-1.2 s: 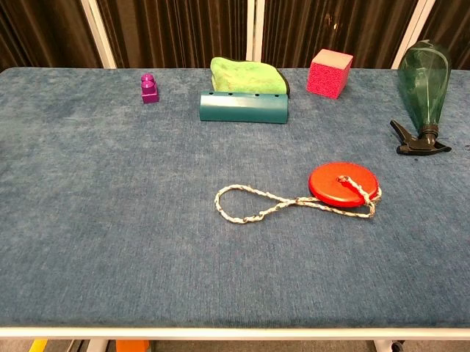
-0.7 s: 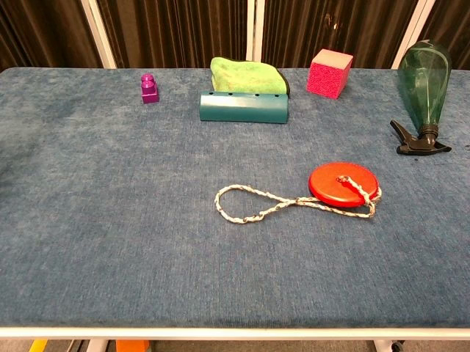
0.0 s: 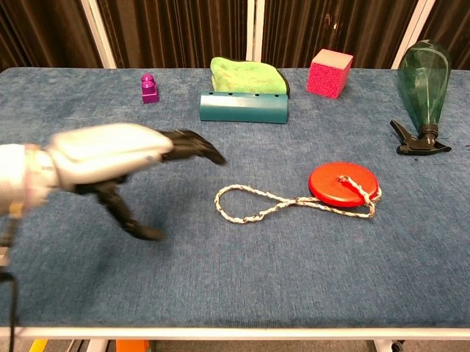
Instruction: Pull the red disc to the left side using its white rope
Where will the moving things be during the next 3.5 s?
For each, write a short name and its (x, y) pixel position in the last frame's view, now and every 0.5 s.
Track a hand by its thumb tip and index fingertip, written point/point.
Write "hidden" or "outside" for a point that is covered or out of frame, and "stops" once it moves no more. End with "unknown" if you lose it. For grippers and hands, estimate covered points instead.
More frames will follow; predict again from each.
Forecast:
red disc: (343, 184) (343, 184) (342, 184) (333, 186) (321, 186) (260, 182) (123, 172) (42, 164)
white rope: (297, 202) (297, 202) (294, 202) (271, 209) (247, 208) (180, 173) (58, 138) (15, 149)
five-fingered robot hand: (163, 236)/(224, 162) (189, 260)/(251, 194) (174, 261)/(236, 198) (158, 258)/(223, 195) (157, 232)/(197, 183) (156, 210)/(172, 173) outside outside

